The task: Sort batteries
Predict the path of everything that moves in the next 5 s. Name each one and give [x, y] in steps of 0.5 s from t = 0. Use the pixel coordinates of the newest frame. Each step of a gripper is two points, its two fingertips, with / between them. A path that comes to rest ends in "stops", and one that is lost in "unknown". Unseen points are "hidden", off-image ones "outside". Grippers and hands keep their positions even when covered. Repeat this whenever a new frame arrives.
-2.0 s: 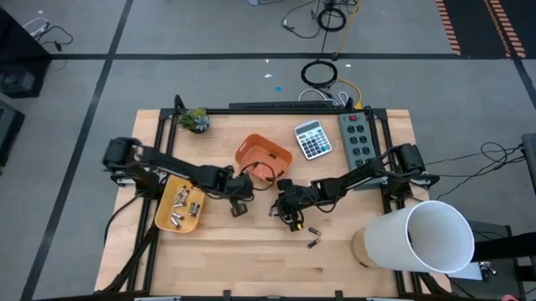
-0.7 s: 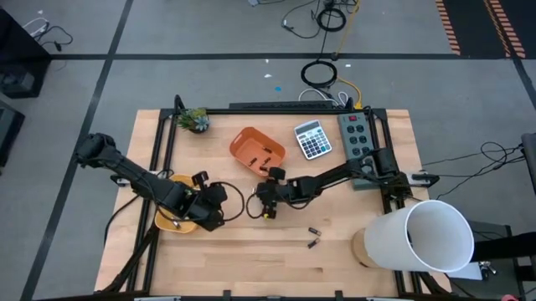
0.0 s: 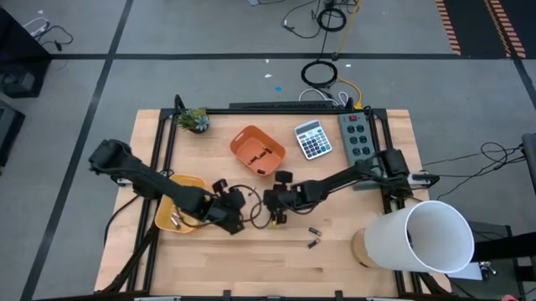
silver battery: hidden [271, 211] [271, 211] [271, 211] [271, 211] [271, 211] [271, 211] hidden hidden hidden [256, 217]
small black battery: [261, 156] [261, 156] [262, 156] [262, 156] [263, 156] [264, 157] [267, 161] [271, 164] stops
robot's left gripper: [242, 202]/[243, 205] [250, 187]/[256, 197] [254, 191]/[257, 197] [241, 197]/[242, 198] [189, 204]/[191, 206] [215, 206]/[220, 214] [233, 202]/[237, 211] [232, 205]/[236, 214] [245, 201]/[246, 211] [256, 206]/[253, 214] [256, 213]/[253, 220]
robot's right gripper: [268, 199]/[268, 194] [278, 197]/[279, 191] [280, 195]/[281, 189] [276, 206]/[276, 199] [275, 209]/[275, 203] [279, 208]/[278, 202] [277, 217]/[274, 211] [272, 213]/[269, 208] [269, 210]/[269, 210] [258, 215]/[258, 215] [259, 214]/[259, 214]

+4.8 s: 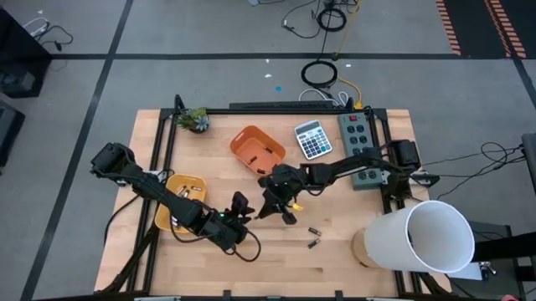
silver battery: [256, 217] [256, 217] [253, 216] [245, 216] hidden hidden hidden hidden hidden hidden hidden
black and copper battery: [315, 232] [315, 232] [315, 232] [315, 232] [315, 232] hidden hidden hidden hidden [262, 157] [260, 150]
robot's left gripper: [255, 210]/[251, 218] [259, 215]/[257, 220] [259, 215]/[258, 217] [232, 217]/[232, 219] [181, 203]/[183, 209] [196, 191]/[201, 202] [206, 188]/[212, 199] [216, 190]/[222, 201] [240, 197]/[244, 210] [239, 189]/[244, 201] [240, 184]/[245, 196]
robot's right gripper: [259, 216]/[259, 215] [258, 214]/[258, 214] [258, 217]/[258, 216] [271, 206]/[268, 198] [299, 203]/[297, 194] [308, 227]/[305, 218] [312, 236]/[310, 227] [310, 227]/[310, 226] [284, 200]/[284, 199] [261, 158]/[262, 153] [297, 212]/[290, 202]

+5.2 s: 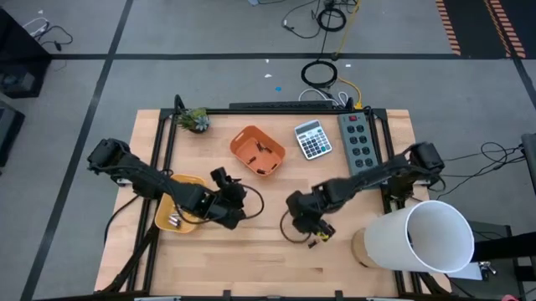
black and copper battery: [314, 243] hidden hidden hidden [266, 154] stops
small black battery: [274, 167] [274, 167] [274, 167] hidden hidden [272, 155] stops
robot's left gripper: [241, 179]/[247, 191] [242, 180]/[247, 192] [241, 180]/[246, 192] [234, 180]/[239, 192] [233, 176]/[238, 188] [227, 179]/[230, 187] [209, 163]/[209, 164] [210, 174]/[210, 174] [209, 177]/[209, 178] [211, 188]/[211, 188] [211, 186]/[211, 186]
robot's right gripper: [304, 230]/[296, 221] [313, 248]/[305, 239] [300, 231]/[300, 230] [261, 171]/[261, 170] [259, 157]/[258, 152] [268, 143]/[268, 135] [307, 138]/[309, 132] [322, 151]/[323, 146] [322, 152]/[322, 148] [322, 153]/[323, 149] [333, 152]/[334, 147]

